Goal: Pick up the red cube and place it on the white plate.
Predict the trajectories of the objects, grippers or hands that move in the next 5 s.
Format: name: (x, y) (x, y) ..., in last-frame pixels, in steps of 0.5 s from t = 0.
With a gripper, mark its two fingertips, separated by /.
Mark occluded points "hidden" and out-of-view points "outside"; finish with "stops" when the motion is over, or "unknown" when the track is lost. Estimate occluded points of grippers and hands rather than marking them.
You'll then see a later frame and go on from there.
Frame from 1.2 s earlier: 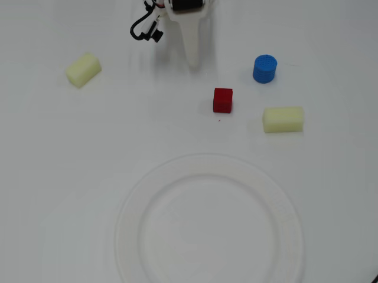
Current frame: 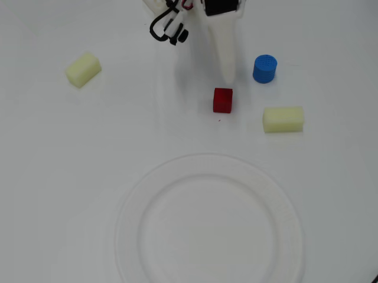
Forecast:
red cube: (223, 100) (223, 100) (223, 100) (222, 94) (207, 104) (206, 145) (205, 186) (204, 210) stops
gripper: (219, 51)/(228, 76) (228, 71)/(237, 111) (219, 89)/(226, 119) (222, 84)/(223, 85) (208, 105)/(208, 106) (207, 148)/(207, 150) (206, 148)/(203, 170) (209, 102)/(203, 150) (200, 43)/(199, 85) (185, 42)/(183, 69) (182, 56)/(182, 56)

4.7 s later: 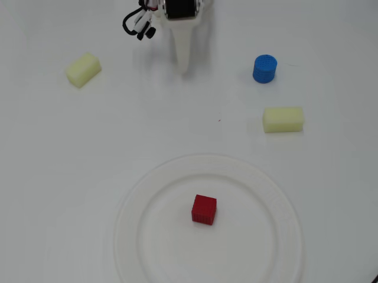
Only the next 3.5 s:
gripper: (183, 50)/(183, 63) (180, 62)/(180, 63) (187, 59)/(187, 59) (187, 59)/(187, 59) (180, 59)/(180, 59) stops

